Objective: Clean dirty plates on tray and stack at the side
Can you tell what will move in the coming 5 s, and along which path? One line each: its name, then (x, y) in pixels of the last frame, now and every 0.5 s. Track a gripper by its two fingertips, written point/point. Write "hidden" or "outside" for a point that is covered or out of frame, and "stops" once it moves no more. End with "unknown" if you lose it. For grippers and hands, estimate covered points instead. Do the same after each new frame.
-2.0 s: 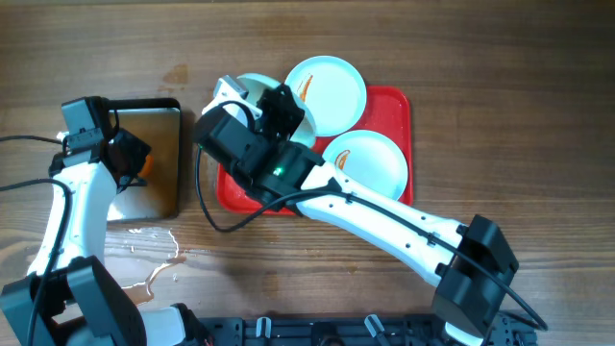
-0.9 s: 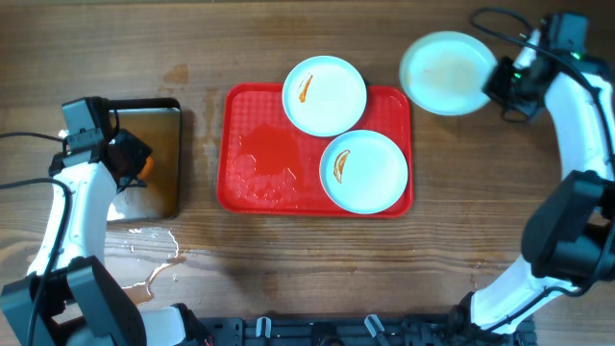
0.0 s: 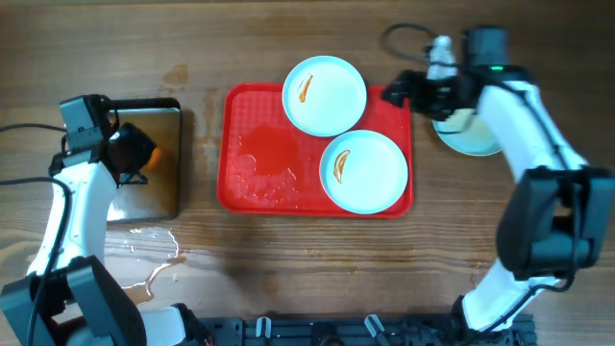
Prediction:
light blue plate: (324, 96) (316, 98) (302, 102) (283, 121) (273, 152) stops
orange and green sponge: (145, 151) (152, 150) (155, 149) (185, 140) (235, 139) (265, 146) (267, 148) (255, 148) (262, 152) (250, 144) (250, 148)
robot's left gripper: (142, 149)/(142, 149) (148, 148)/(148, 148) (148, 149)/(148, 149) (184, 140)/(184, 139) (237, 141)/(237, 141) (291, 147)/(291, 147) (252, 146)/(252, 146) (257, 138)/(257, 138) (250, 154)/(250, 154) (243, 137)/(243, 137) (257, 150)/(257, 150)
robot's right gripper: (376, 95)/(405, 103) (349, 100)/(376, 108) (338, 113)/(345, 115) (312, 133)/(313, 133) (312, 150)/(313, 150) stops

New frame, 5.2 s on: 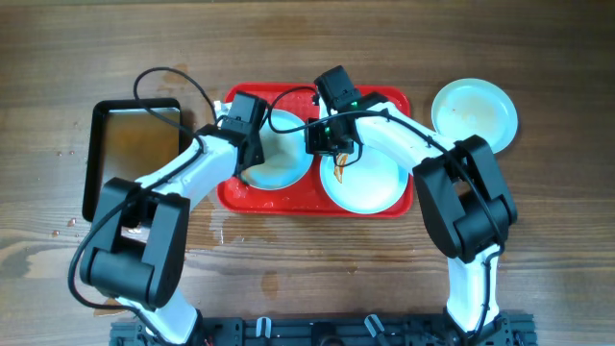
light blue plate: (272, 150) (273, 143) (279, 106) (276, 101) (286, 99) (367, 97) (470, 96) (478, 117) stops
orange and green sponge: (250, 150) (211, 139) (146, 140) (136, 143) stops
robot's left gripper: (236, 152)/(236, 152) (209, 119)/(209, 119) (140, 144)/(140, 144) stops
robot's right gripper: (310, 148)/(312, 148) (311, 146)/(311, 146) (326, 86)/(326, 85) (289, 74)/(289, 74) (300, 78)/(300, 78) (404, 81)/(404, 81) (523, 109)/(524, 110) (452, 112)/(483, 135) (388, 140)/(416, 144) (383, 151)/(407, 146) (383, 162)/(405, 158)

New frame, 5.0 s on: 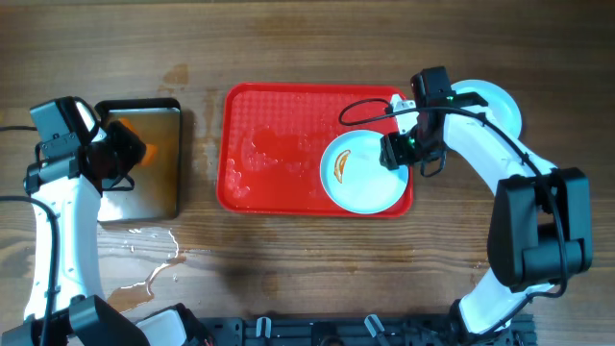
light blue plate: (363, 172) (337, 167) (311, 162) (297, 157) (299, 154) (298, 154) (295, 156) (293, 159) (287, 163) stops
orange and green sponge: (136, 143) (168, 137) (200, 131) (249, 135) (300, 149) (293, 153) (274, 151) (274, 153) (269, 156) (266, 155) (262, 154)
robot's left gripper: (137, 145)/(137, 145) (137, 145)/(137, 145) (150, 140)/(150, 140) (262, 129)/(262, 128) (309, 154)/(309, 154) (298, 154)/(298, 154) (259, 140)/(259, 140) (295, 151)/(295, 151) (239, 146)/(239, 146) (276, 158)/(276, 158) (252, 168)/(252, 168)
robot's right gripper: (383, 162)/(405, 158) (385, 179)/(406, 181) (376, 171)/(378, 172) (338, 160)/(339, 160) (341, 160)/(341, 160) (342, 160)/(342, 160) (338, 162)/(338, 162) (337, 161)/(337, 161) stops

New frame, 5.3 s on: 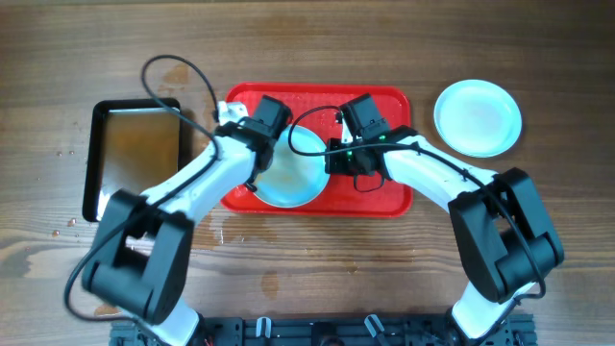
light blue plate: (286, 166) (305, 135) (317, 122) (325, 126) (323, 126) (323, 126) (310, 125) (297, 113) (283, 101) (391, 80) (480, 90)
orange and green sponge: (259, 154) (174, 156) (136, 158) stops
robot's left gripper: (225, 152)/(226, 152) (142, 152)/(143, 152) (130, 153)/(130, 153) (134, 158)/(134, 158) stops
robot's right gripper: (330, 163)/(331, 163) (341, 133)/(341, 133) (312, 63)/(312, 63) (328, 49)/(329, 48) (359, 88)/(390, 88) (345, 129)/(367, 135) (358, 135)/(359, 135) (309, 89)/(309, 89) (306, 80)/(307, 80) (413, 77)/(413, 77) (519, 114)/(519, 115)

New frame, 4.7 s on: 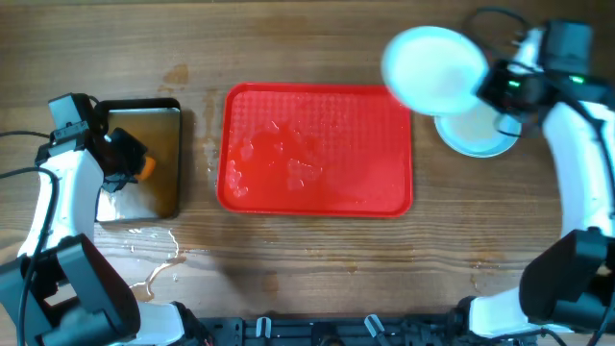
light blue plate: (434, 71) (479, 101) (478, 117) stops
orange and green sponge: (139, 161) (139, 161) (153, 149) (161, 134) (145, 151) (145, 164) stops
robot's left gripper: (136, 161)/(136, 161) (136, 161)/(136, 161) (132, 151)/(132, 151) (192, 130)/(192, 130) (145, 156)/(146, 155) (112, 158)/(128, 141) (107, 168)/(141, 132) (110, 172)/(144, 135) stops
robot's right gripper: (480, 89)/(480, 89) (516, 121)/(517, 122) (411, 108)/(442, 127) (319, 140)/(358, 142) (320, 142)/(359, 146) (320, 146)/(360, 151) (344, 168)/(390, 166) (358, 201)/(408, 187) (349, 189)/(401, 178) (439, 153)/(493, 157) (437, 176)/(488, 171)

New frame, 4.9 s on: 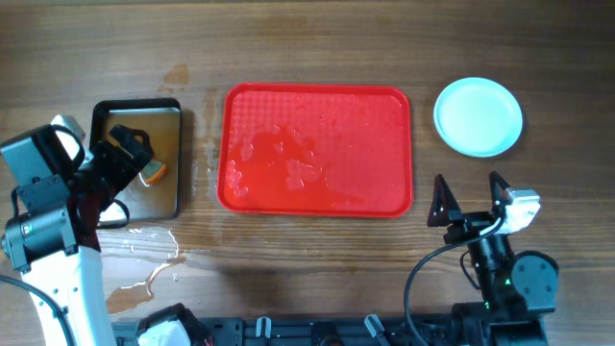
robot's left gripper: (110, 172)/(144, 136) (110, 172)/(144, 136) (110, 172)/(144, 136) (110, 172)/(145, 136) (170, 162)/(215, 154) (187, 176)/(231, 180) (183, 179)/(228, 185) (178, 182)/(225, 186) stops

